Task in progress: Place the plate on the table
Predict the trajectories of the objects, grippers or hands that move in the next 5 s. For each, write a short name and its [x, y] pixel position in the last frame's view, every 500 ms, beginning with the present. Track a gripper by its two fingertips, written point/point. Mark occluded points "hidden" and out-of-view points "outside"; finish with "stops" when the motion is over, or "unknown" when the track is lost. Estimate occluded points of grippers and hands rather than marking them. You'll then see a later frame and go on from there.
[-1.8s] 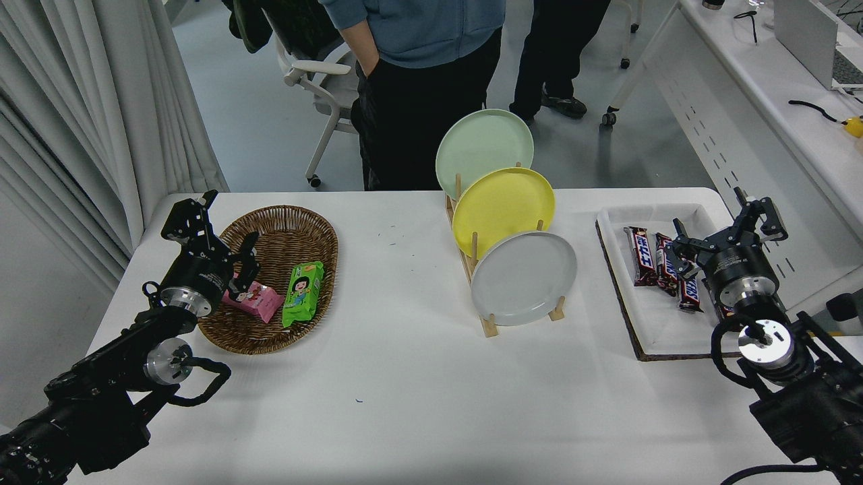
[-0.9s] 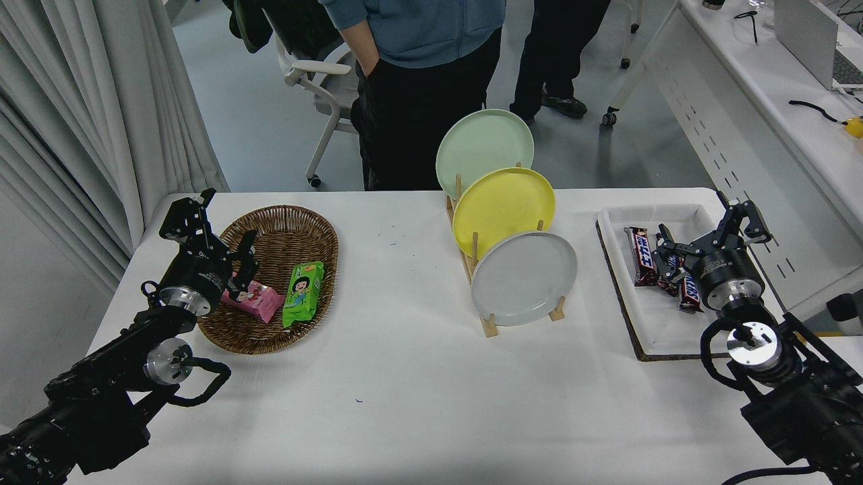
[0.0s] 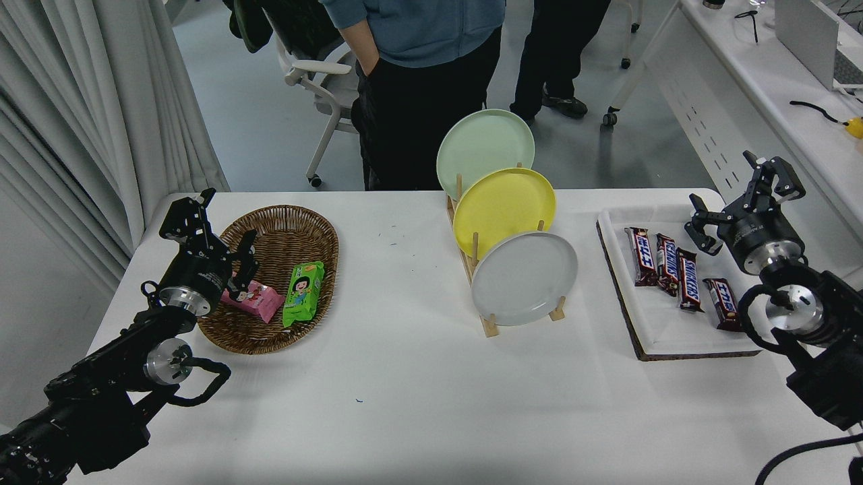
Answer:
robot's right gripper: [755, 153]/[704, 192] [726, 131]/[700, 181] [723, 145]/[721, 196] [701, 169]/[707, 222] [618, 156]/[625, 212] [576, 167]/[578, 223] [539, 201]/[541, 257] [534, 186]/[535, 244] [550, 191]/[553, 243] [546, 189]/[549, 237] [524, 215]/[527, 245]

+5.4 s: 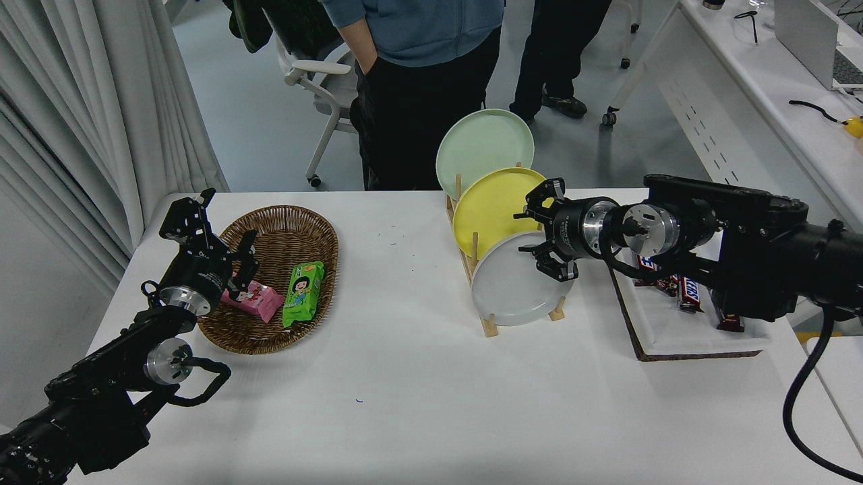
grey plate: [523, 278] [523, 278] [523, 278] [523, 278] [523, 278] [523, 278] [524, 247] [524, 209] [484, 140] [429, 145] [364, 212]
robot's right gripper: [523, 212]/[526, 239] [526, 210]/[528, 232] [525, 218]/[527, 234] [522, 222]/[523, 234] [523, 222]/[524, 229] [526, 223]/[526, 223] [530, 210]/[530, 210] [530, 143]/[530, 143] [496, 59]/[496, 59] [453, 72]/[453, 72] [403, 148]/[403, 148]

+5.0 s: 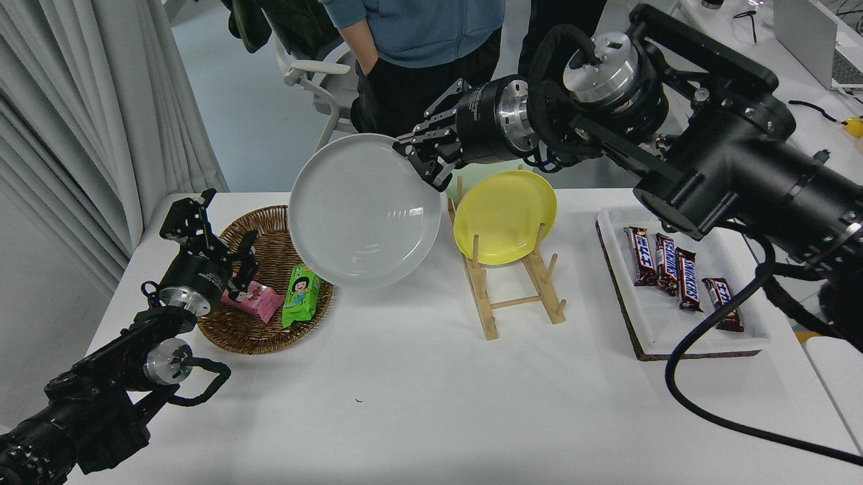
grey plate: [364, 210] [352, 276] [362, 338] [378, 391] [404, 411] [415, 401] [419, 396] [425, 399] stops
robot's right gripper: [404, 147]/[404, 147] [390, 214]/[390, 214] [401, 288]/[401, 288] [414, 339]/[414, 339] [442, 364]/[442, 364] [455, 352]/[455, 352] [462, 350]/[462, 350] [476, 329]/[446, 364] [452, 291]/[426, 332] [418, 214]/[398, 266] [493, 51]/[466, 113]

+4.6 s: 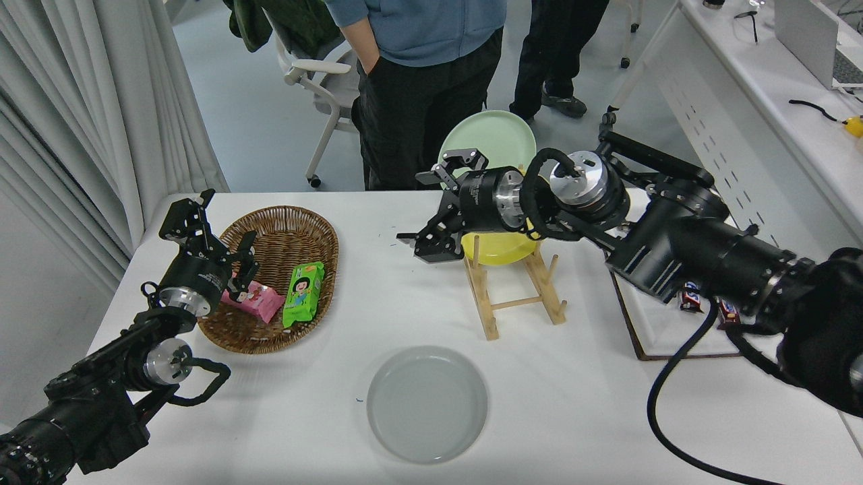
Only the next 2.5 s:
robot's right gripper: [422, 182]/[402, 236] [523, 25]/[492, 89] [632, 24]/[593, 86] [705, 125]/[660, 168] [742, 169]/[686, 198] [730, 202]/[673, 225]

